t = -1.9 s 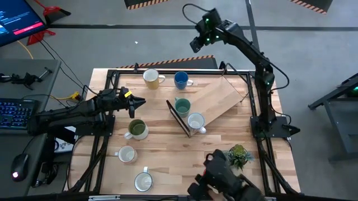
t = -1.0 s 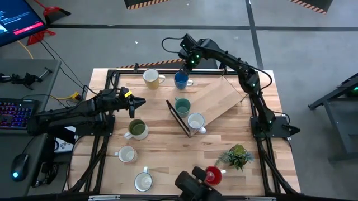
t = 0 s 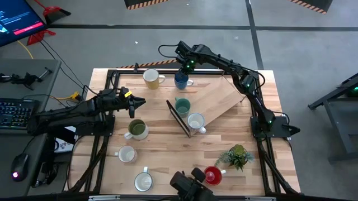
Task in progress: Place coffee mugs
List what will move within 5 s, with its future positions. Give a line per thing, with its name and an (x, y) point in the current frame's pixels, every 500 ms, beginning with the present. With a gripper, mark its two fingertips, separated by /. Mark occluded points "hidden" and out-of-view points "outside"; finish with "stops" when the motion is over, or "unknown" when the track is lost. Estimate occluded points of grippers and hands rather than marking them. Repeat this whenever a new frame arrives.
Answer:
blue mug: (182, 80) (182, 80) (181, 82) (180, 83) (183, 82) (193, 79) (204, 82) (211, 96) (210, 106) (210, 110) (210, 110)
robot's right gripper: (183, 75)/(185, 72) (183, 78)/(185, 75) (182, 81)/(184, 79) (182, 80)/(182, 80) (182, 77)/(182, 77) (195, 73)/(195, 73) (207, 78)/(207, 78) (215, 93)/(215, 93) (212, 104)/(212, 104) (214, 105)/(214, 105) (215, 109)/(215, 109)

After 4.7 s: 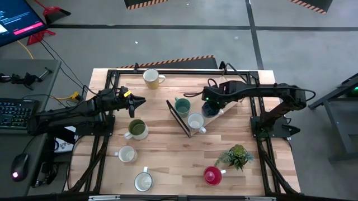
robot's right gripper: (215, 106)/(215, 106) (214, 110)/(214, 110) (214, 110)/(214, 110) (214, 109)/(214, 109) (214, 111)/(214, 111) (213, 111)/(213, 111) (212, 110)/(215, 109) (208, 106)/(212, 104) (210, 102)/(214, 100) (214, 103)/(218, 100) (214, 102)/(218, 100)

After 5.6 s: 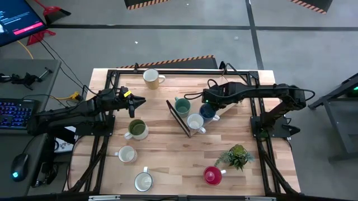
robot's left gripper: (145, 99)/(146, 100) (145, 99)/(146, 100) (145, 99)/(146, 100) (145, 99)/(146, 100) (145, 99)/(146, 100) (145, 99)/(146, 100) (145, 99)/(146, 100) (145, 99)/(146, 100) (145, 90)/(146, 91) (144, 72)/(146, 74) (149, 64)/(150, 66)
robot's right gripper: (214, 106)/(218, 104) (215, 98)/(220, 97) (215, 98)/(219, 97) (215, 99)/(219, 97) (212, 99)/(216, 97) (215, 90)/(220, 88) (213, 96)/(216, 93) (218, 108)/(218, 104) stops

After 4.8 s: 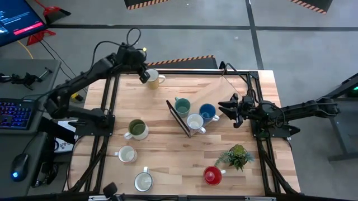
robot's left gripper: (148, 65)/(149, 67) (147, 59)/(148, 61) (149, 61)/(151, 64) (149, 66)/(151, 70) (144, 73)/(147, 76) (148, 70)/(151, 73) (149, 71)/(151, 74) (150, 76)/(153, 79) (152, 79)/(154, 83) stops

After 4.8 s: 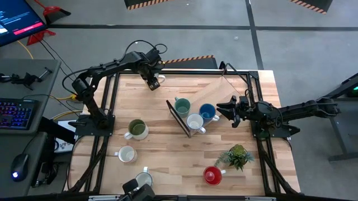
yellow mug with white handle: (152, 79) (152, 79) (152, 79) (152, 79) (152, 79) (152, 79) (152, 79) (151, 79) (153, 77) (164, 73) (175, 76)
robot's left gripper: (152, 80)/(154, 83) (151, 81)/(153, 84) (152, 82)/(154, 85) (152, 82)/(154, 85) (151, 83)/(154, 87) (153, 82)/(155, 85) (154, 81)/(156, 85) (154, 83)/(154, 84) (153, 78)/(153, 78) (165, 76)/(165, 76) (172, 77)/(172, 78)
robot's right gripper: (217, 109)/(216, 105) (217, 109)/(216, 105) (217, 109)/(216, 105) (217, 109)/(216, 105) (217, 109)/(216, 106) (217, 109)/(216, 106) (216, 110)/(216, 107) (216, 110)/(216, 107) (216, 110)/(216, 107) (225, 100)/(225, 96) (240, 99)/(239, 94)

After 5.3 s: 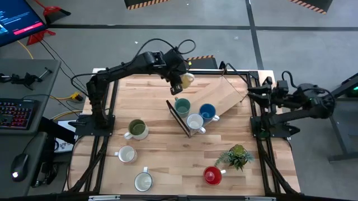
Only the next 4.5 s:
yellow mug with white handle: (182, 79) (195, 85) (196, 92) (196, 96) stops
robot's left gripper: (182, 81)/(182, 82) (194, 88)/(194, 88) (195, 95)/(195, 95) (196, 99)/(196, 99) stops

